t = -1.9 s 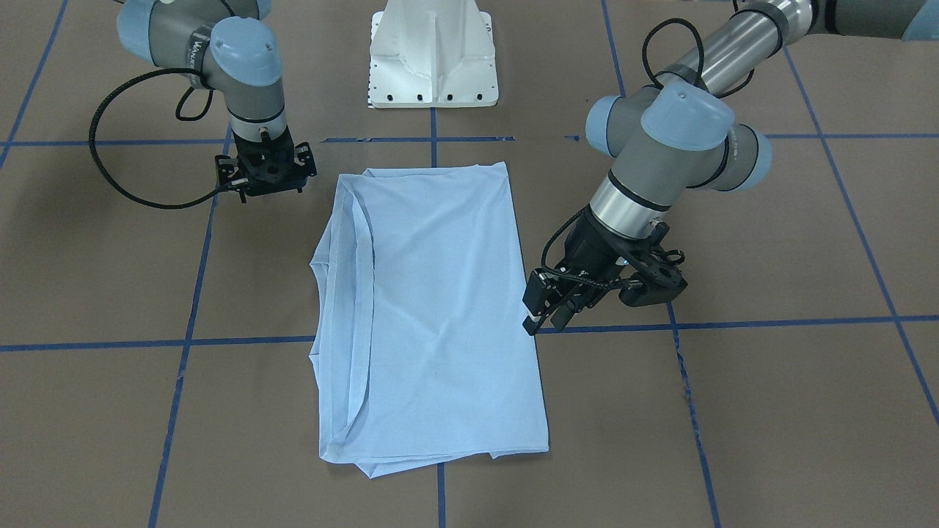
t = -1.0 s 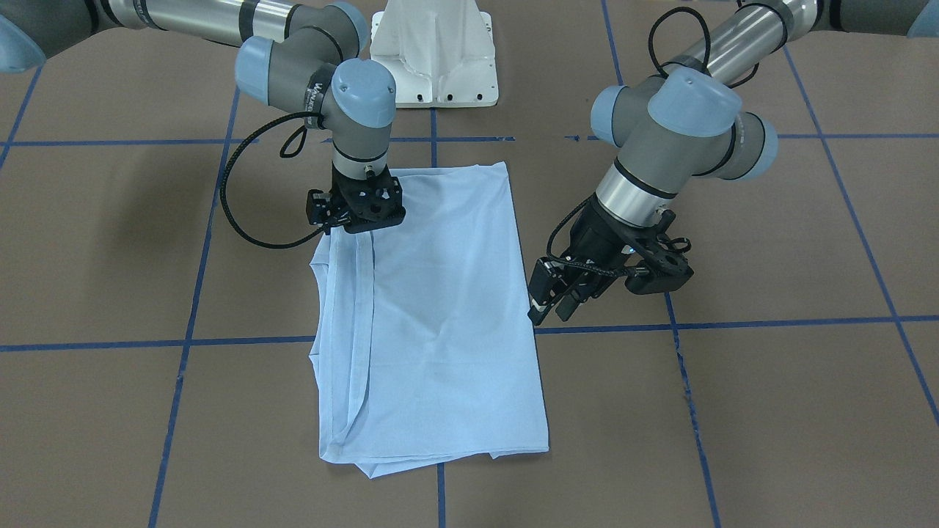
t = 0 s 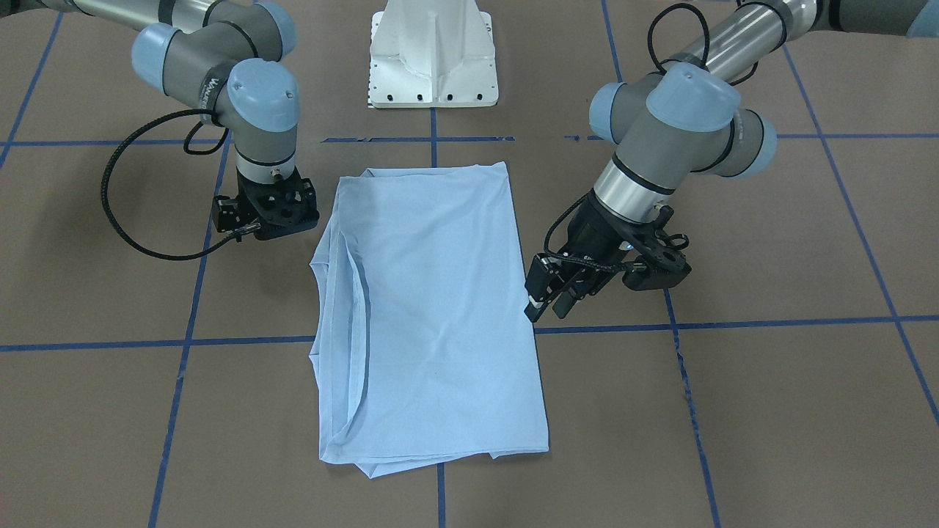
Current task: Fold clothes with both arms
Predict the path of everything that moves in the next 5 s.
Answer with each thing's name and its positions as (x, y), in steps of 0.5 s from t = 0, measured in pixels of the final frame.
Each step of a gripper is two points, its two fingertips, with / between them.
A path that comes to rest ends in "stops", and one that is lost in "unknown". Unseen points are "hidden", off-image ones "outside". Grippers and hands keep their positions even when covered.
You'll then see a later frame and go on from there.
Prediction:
robot's left gripper: (557, 316)/(531, 319) (556, 313)/(529, 315) (555, 307)/(529, 310) (554, 305)/(528, 308) (555, 302)/(528, 305) (562, 298)/(535, 301) stops
robot's right gripper: (294, 226)/(242, 239) (355, 244)/(304, 257) (358, 297)/(306, 311) (319, 318)/(263, 335) (370, 252)/(316, 251) (392, 205)/(350, 187) (390, 201)/(357, 181) (380, 202)/(350, 181) (377, 198)/(350, 179) (361, 199)/(353, 193) (352, 195)/(351, 194)

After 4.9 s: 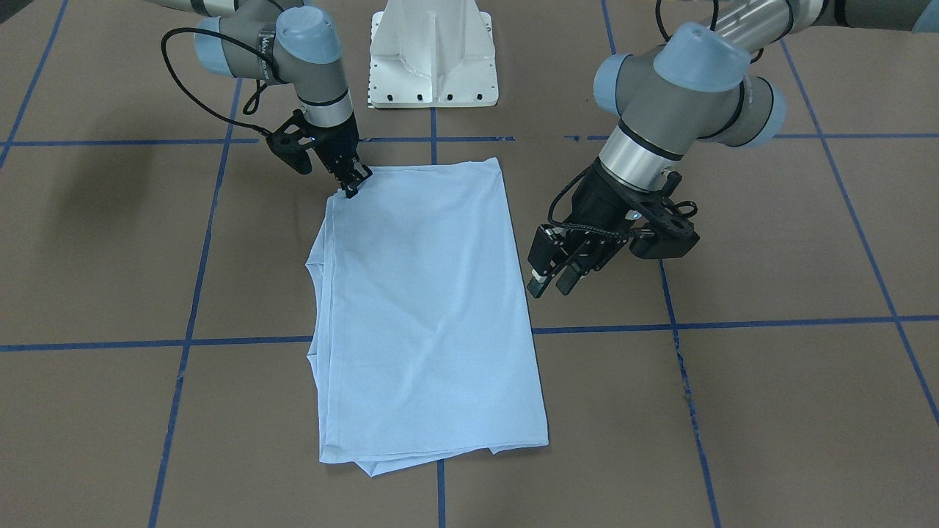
light blue shirt: (425, 315) (423, 309) (421, 302) (420, 299) (420, 299) (419, 291) (418, 284) (417, 283) (416, 286) (414, 288) (415, 296)
robot's left gripper: (560, 292)/(533, 295) (548, 269)/(521, 272) (529, 195)/(506, 202) (516, 169)/(495, 177) (509, 158)/(488, 166) (503, 161)/(498, 163) (495, 147)/(495, 147) (479, 102)/(478, 102) (492, 116)/(491, 116) (508, 193)/(507, 193) (521, 268)/(520, 268)
robot's right gripper: (352, 196)/(351, 195) (355, 181)/(354, 180) (360, 169)/(358, 168) (360, 168)/(358, 167) (360, 168)/(358, 167) (361, 166)/(359, 165) (358, 164)/(357, 163) (344, 130)/(342, 129) (341, 157)/(340, 156) (335, 220)/(333, 218) (343, 294)/(342, 293)

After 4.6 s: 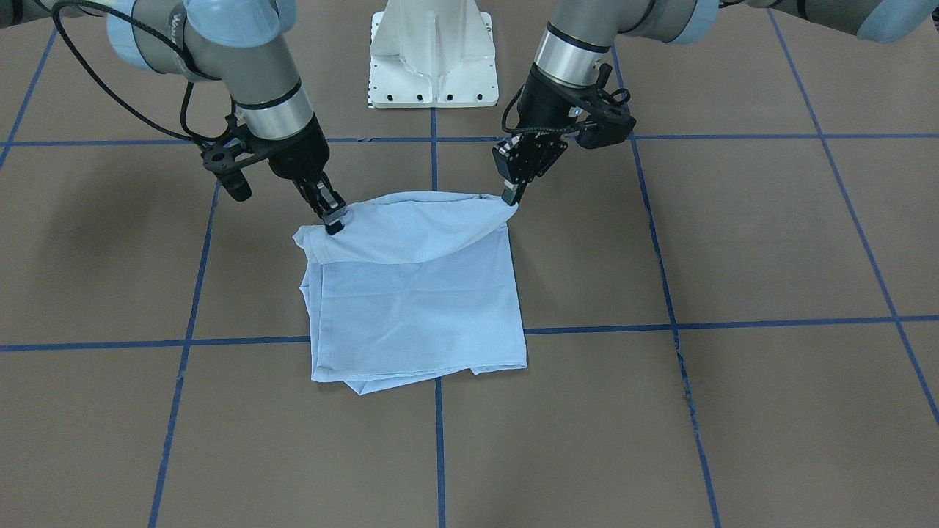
light blue shirt: (414, 289) (415, 297) (416, 306) (417, 308) stops
robot's left gripper: (510, 204)/(509, 205) (527, 289)/(526, 290) (580, 371)/(553, 381) (581, 324)/(548, 331) (581, 312)/(548, 318) (581, 312)/(548, 318) (577, 312)/(544, 318) (527, 305)/(500, 311) (453, 310)/(453, 310) (424, 322)/(424, 322) (413, 316)/(413, 316)
robot's right gripper: (337, 231)/(335, 230) (349, 317)/(347, 315) (343, 411)/(316, 393) (374, 368)/(336, 349) (402, 323)/(397, 321) (386, 344)/(386, 344) (326, 424)/(326, 424) (296, 437)/(296, 437) (267, 419)/(267, 419) (256, 410)/(256, 410) (256, 409)/(256, 409)

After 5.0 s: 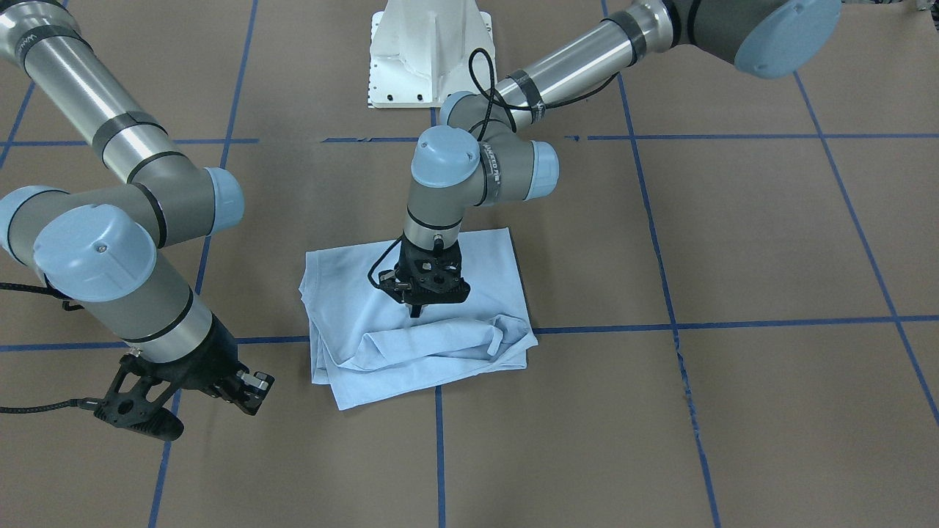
robot's left gripper: (413, 316)/(413, 316) (437, 370)/(437, 370) (475, 440)/(475, 440) (479, 381)/(479, 381) (637, 310)/(637, 310) (860, 279)/(859, 279) outside outside outside outside outside
robot's right gripper: (256, 409)/(256, 409) (228, 388)/(228, 388) (202, 349)/(202, 349) (171, 351)/(171, 351) (31, 354)/(31, 354) outside outside outside outside outside outside

